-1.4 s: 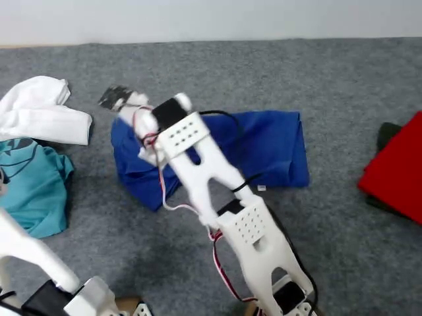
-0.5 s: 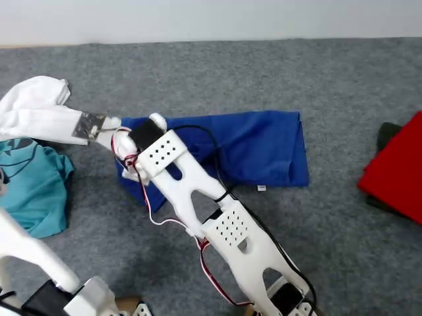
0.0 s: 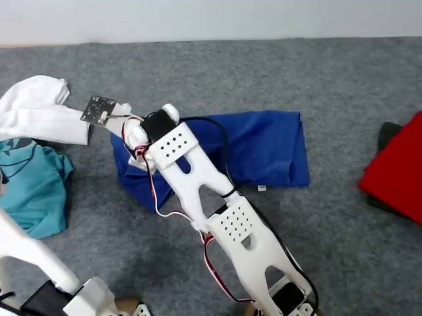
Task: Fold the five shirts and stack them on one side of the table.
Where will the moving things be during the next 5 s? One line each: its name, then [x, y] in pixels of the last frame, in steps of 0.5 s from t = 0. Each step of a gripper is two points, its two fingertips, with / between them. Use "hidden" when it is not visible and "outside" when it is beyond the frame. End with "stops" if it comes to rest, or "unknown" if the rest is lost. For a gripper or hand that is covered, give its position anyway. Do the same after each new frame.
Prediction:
left gripper: outside outside outside [18, 191]/[12, 186] [18, 191]/[12, 186] [18, 191]/[12, 186] [18, 191]/[12, 186] [41, 176]/[32, 172] [116, 175]/[104, 165] [151, 206]/[144, 183] [162, 217]/[155, 194]
right gripper: [145, 171]/[149, 166] [149, 174]/[153, 169] [153, 178]/[157, 173] [157, 177]/[161, 173] [161, 161]/[165, 157] [166, 152]/[170, 147] [185, 137]/[189, 132] [196, 139]/[201, 134] [251, 133]/[256, 129] [316, 176]/[323, 175] [333, 214]/[340, 213]

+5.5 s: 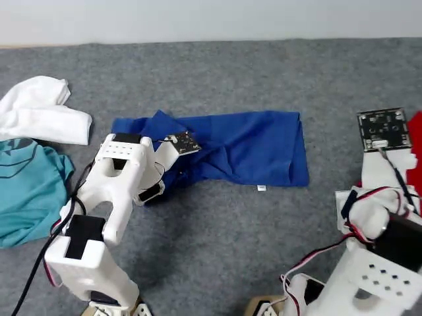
blue shirt: [206, 153] [202, 157] [197, 162] [192, 168] [189, 172] [189, 172] [189, 172] [189, 172] [191, 172] stops
left gripper: [154, 201]/[153, 196] [132, 213]/[131, 207] [114, 210]/[110, 201] [95, 206]/[90, 195] [75, 197]/[67, 187] [51, 179]/[40, 174] [28, 161]/[13, 162] [29, 159]/[14, 159] [30, 158]/[15, 159] [30, 158]/[15, 159] [33, 157]/[18, 158]
right gripper: [338, 217]/[345, 217] [338, 217]/[345, 217] [332, 216]/[340, 215] [327, 215]/[334, 214] [313, 207]/[322, 206] [289, 189]/[302, 188] [265, 171]/[282, 170] [266, 177]/[277, 175] [282, 175]/[289, 175] [293, 161]/[300, 161] [278, 153]/[286, 153]

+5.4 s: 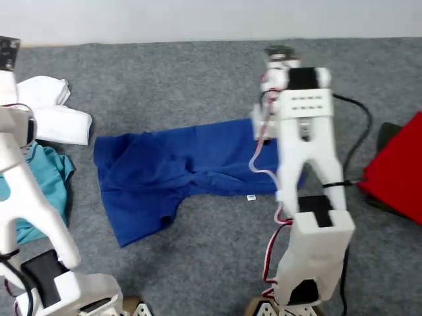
blue shirt: [193, 171] [193, 171] [193, 171] [193, 171] [193, 170] [194, 170] [194, 169] [197, 165] [201, 160] stops
left gripper: [36, 157]/[21, 157] [79, 187]/[72, 177] [121, 224]/[118, 201] [134, 248]/[132, 219] [140, 249]/[137, 224] [139, 237]/[137, 221] [139, 225]/[137, 218] [137, 200]/[135, 195] [136, 175]/[133, 170] [137, 165]/[133, 161] [132, 159]/[128, 154]
right gripper: [266, 146]/[274, 146] [276, 141]/[284, 141] [311, 139]/[320, 140] [348, 155]/[356, 157] [349, 161]/[357, 163] [349, 161]/[357, 163] [349, 161]/[357, 163] [349, 161]/[357, 163] [349, 162]/[356, 164] [347, 166]/[354, 168] [346, 167]/[353, 169]

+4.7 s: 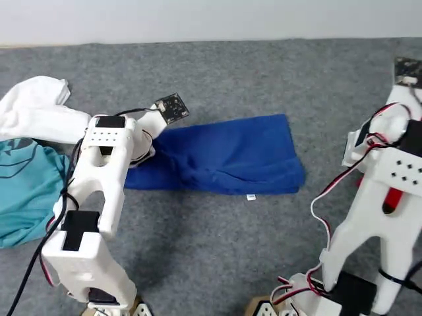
left gripper: [137, 161]/[133, 157] [129, 158]/[124, 153] [123, 158]/[117, 151] [135, 168]/[130, 161] [145, 158]/[141, 152] [175, 172]/[171, 166] [165, 133]/[160, 128] [82, 125]/[73, 125] [24, 174]/[16, 174] [26, 184]/[18, 184] [27, 185]/[19, 185]
right gripper: [346, 167]/[353, 169] [346, 167]/[353, 169] [345, 171]/[352, 172] [340, 187]/[347, 189] [340, 189]/[347, 191] [340, 189]/[347, 191] [340, 189]/[347, 191] [310, 184]/[318, 184] [294, 166]/[307, 164] [283, 160]/[303, 158] [270, 160]/[294, 157]

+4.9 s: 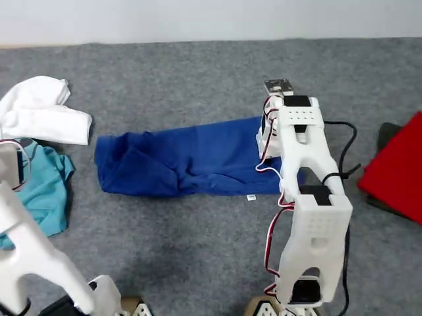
blue shirt: [201, 159] [201, 159] [201, 159] [201, 159] [188, 159] [164, 158] [145, 154] [142, 158] stops
left gripper: [26, 184]/[18, 184] [29, 186]/[21, 186] [29, 186]/[21, 186] [29, 186]/[21, 186] [29, 186]/[21, 186] [31, 187]/[23, 187] [36, 191]/[28, 191] [38, 192]/[30, 192] stops
right gripper: [269, 163]/[294, 160] [272, 149]/[294, 146] [273, 154]/[288, 152] [274, 159]/[282, 158] [243, 149]/[249, 147] [179, 150]/[185, 146] [124, 157]/[129, 151] [111, 161]/[127, 138] [125, 145]/[142, 128] [139, 165]/[153, 150] [116, 189]/[127, 173]

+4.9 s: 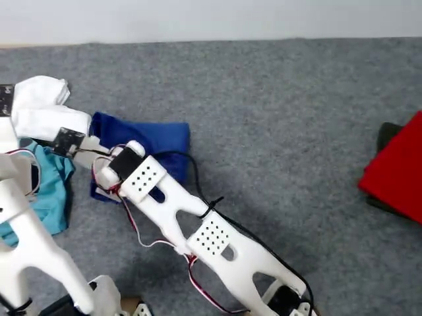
blue shirt: [140, 159] [137, 161] [137, 161] [137, 161] [137, 162] [140, 164] [143, 168] stops
right gripper: [114, 194]/[125, 177] [123, 172]/[135, 158] [149, 166]/[160, 155] [169, 166]/[178, 158] [164, 180]/[174, 172] [167, 184]/[178, 176] [174, 197]/[185, 188] [171, 186]/[184, 177] [171, 170]/[186, 161] [172, 158]/[188, 150] [173, 162]/[191, 157]

